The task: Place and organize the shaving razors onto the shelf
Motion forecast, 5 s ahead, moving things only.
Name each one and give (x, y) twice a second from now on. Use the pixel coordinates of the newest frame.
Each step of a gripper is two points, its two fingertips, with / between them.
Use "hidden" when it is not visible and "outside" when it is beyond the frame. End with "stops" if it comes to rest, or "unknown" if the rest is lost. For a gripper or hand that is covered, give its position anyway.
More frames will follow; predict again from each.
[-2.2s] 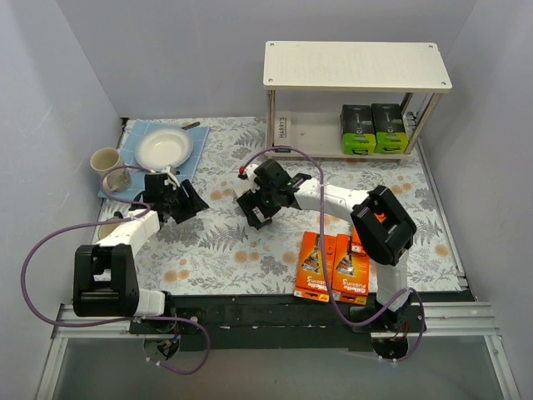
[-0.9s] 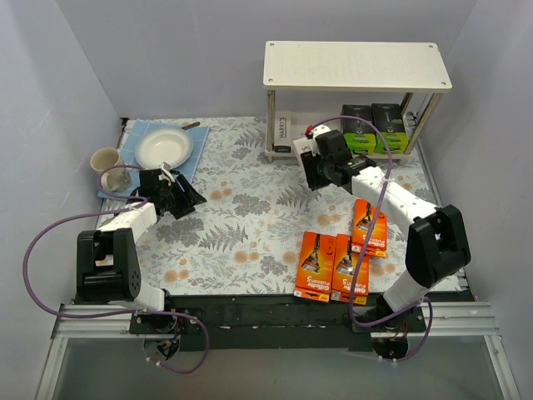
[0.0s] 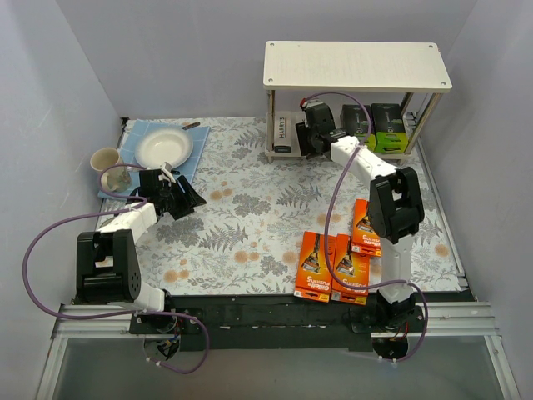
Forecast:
robot's left gripper: (194, 210)/(205, 201) (193, 210)/(205, 202) (194, 212)/(205, 204) (195, 215)/(206, 207) (195, 216)/(206, 208) (195, 217)/(207, 209) (195, 217)/(207, 209) (196, 216)/(208, 208) (231, 215)/(244, 211) (254, 229)/(264, 225) (256, 225)/(265, 222)
robot's right gripper: (306, 149)/(320, 146) (300, 143)/(316, 139) (297, 142)/(317, 138) (312, 136)/(325, 134) (313, 130)/(325, 128) (321, 127)/(329, 126) (309, 131)/(316, 129) (310, 136)/(320, 134) (319, 173)/(338, 167) (372, 221)/(390, 228) (373, 239)/(384, 252)

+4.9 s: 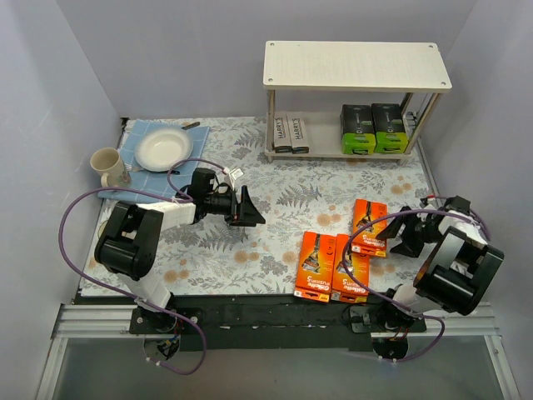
orange Gillette razor box: (369, 227) (369, 220) (359, 181) (307, 106) (288, 56) (299, 59) (298, 65) stops
robot's left gripper: (256, 225)/(266, 221) (254, 226)/(265, 223) (255, 219)/(265, 218) (251, 222)/(263, 222) (244, 236)/(255, 240) (245, 228)/(256, 233) (239, 135)/(242, 136) (258, 85)/(259, 86) (281, 103)/(282, 103) (290, 105)/(291, 106) (292, 92)/(293, 93)
robot's right gripper: (377, 236)/(390, 248) (372, 234)/(375, 239) (362, 201)/(365, 203) (321, 117)/(323, 116) (300, 76)/(303, 75) (302, 70)/(313, 69) (331, 59)/(346, 59) (327, 49)/(327, 49) (324, 57)/(324, 57) (317, 56)/(317, 56) (318, 55)/(318, 55)

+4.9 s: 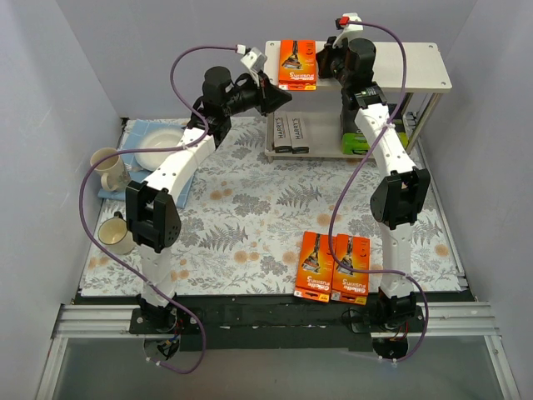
orange Gillette razor box: (351, 268) (351, 268) (351, 268) (351, 268) (351, 268) (351, 268) (344, 250) (343, 221) (342, 221) (343, 221) (349, 217)
orange Gillette razor box: (315, 267) (315, 267) (315, 267) (315, 267) (315, 267) (315, 267) (309, 264) (308, 265) (304, 270) stops
robot's left gripper: (291, 96)/(292, 97) (293, 92)/(294, 93) (287, 116)/(292, 121) (271, 184)/(278, 191) (278, 196)/(286, 202) (281, 191)/(289, 197) (297, 207)/(304, 214) (318, 229)/(328, 232) (331, 234)/(341, 237) (298, 235)/(309, 240) (307, 234)/(320, 236)
robot's right gripper: (318, 55)/(318, 55) (317, 53)/(317, 53) (337, 56)/(341, 56) (350, 153)/(376, 147) (359, 229)/(379, 230) (358, 247)/(374, 250) (352, 221)/(357, 223) (360, 198)/(372, 206) (352, 235)/(365, 242) (345, 243)/(353, 250) (345, 247)/(345, 247)

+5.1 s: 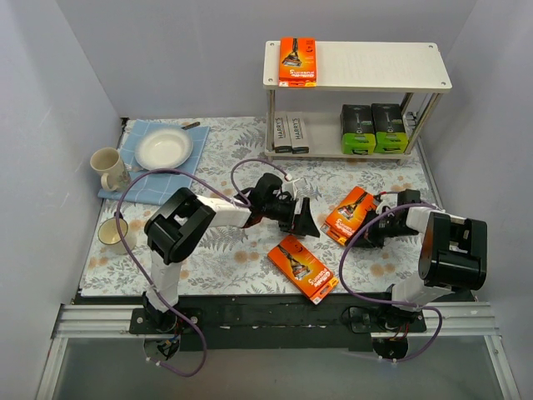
orange Gillette razor box: (350, 216) (347, 213) (341, 216) (339, 212) (358, 175) (374, 107) (370, 100) (368, 112) (368, 114) (356, 95) (361, 78)
robot's left gripper: (306, 234)/(320, 234) (311, 230)/(323, 223) (321, 228)/(332, 220) (326, 227)/(329, 225) (334, 203)/(336, 203) (362, 121)/(364, 122) (355, 134)/(358, 133) (354, 136)/(357, 135) (354, 142)/(357, 142) (292, 145)/(303, 151) (289, 168)/(299, 176)
robot's right gripper: (346, 243)/(346, 243) (344, 239)/(344, 239) (340, 242)/(340, 242) (343, 235)/(346, 236) (388, 200)/(396, 204) (380, 191)/(386, 195) (373, 151)/(377, 146) (369, 146)/(372, 144) (371, 139)/(373, 139) (376, 91)/(378, 91) (381, 80)/(382, 80)

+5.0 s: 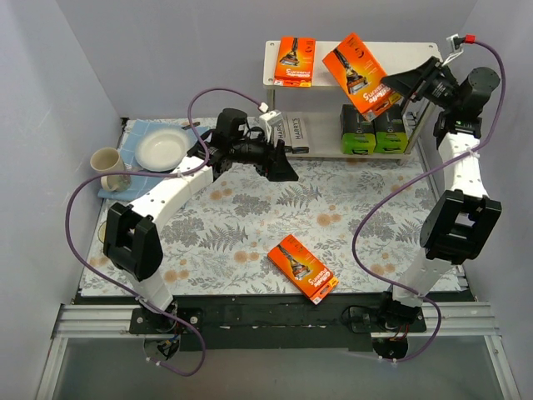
orange Gillette razor box: (361, 77) (359, 66) (358, 59) (356, 61) (355, 62) stops
robot's left gripper: (289, 170)/(299, 178) (293, 173)/(304, 183) (301, 180)/(312, 192) (304, 173)/(315, 186) (296, 169)/(307, 181) (295, 169)/(307, 181) (291, 171)/(304, 183) (278, 178)/(295, 188) (254, 212)/(271, 222) (240, 235)/(257, 241) (253, 241)/(267, 241)
robot's right gripper: (382, 77)/(383, 78) (384, 58)/(385, 61) (373, 50)/(378, 62) (382, 56)/(393, 68) (379, 62)/(391, 70) (365, 64)/(376, 72) (364, 68)/(376, 76) (370, 85)/(387, 92) (342, 193)/(359, 185) (295, 245)/(306, 229) (297, 244)/(310, 237)

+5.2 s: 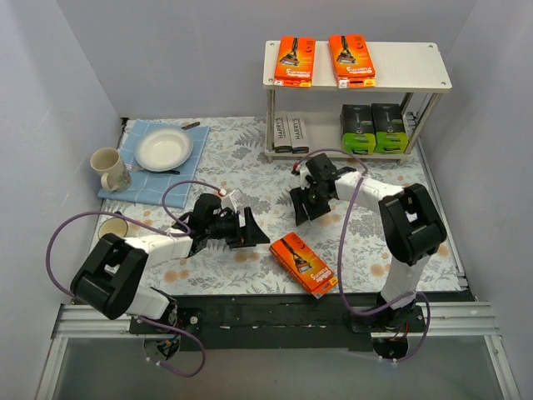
orange Gillette razor box: (303, 264) (303, 265) (306, 265) (298, 247) (288, 232) (287, 231) (295, 228) (305, 224) (315, 217) (329, 189) (342, 161)
robot's left gripper: (256, 243)/(270, 240) (264, 231)/(277, 226) (273, 264)/(283, 262) (280, 233)/(290, 228) (264, 214)/(276, 207) (255, 247)/(262, 243) (268, 256)/(270, 255) (288, 239)/(288, 238) (300, 242)/(301, 241) (311, 243)/(311, 243) (302, 244)/(308, 244)
robot's right gripper: (297, 224)/(310, 219) (308, 208)/(325, 203) (314, 247)/(329, 243) (302, 236)/(312, 237) (314, 213)/(327, 215) (308, 239)/(319, 243) (306, 241)/(316, 246) (310, 236)/(319, 249) (313, 226)/(318, 238) (318, 218)/(322, 225) (331, 212)/(333, 215)

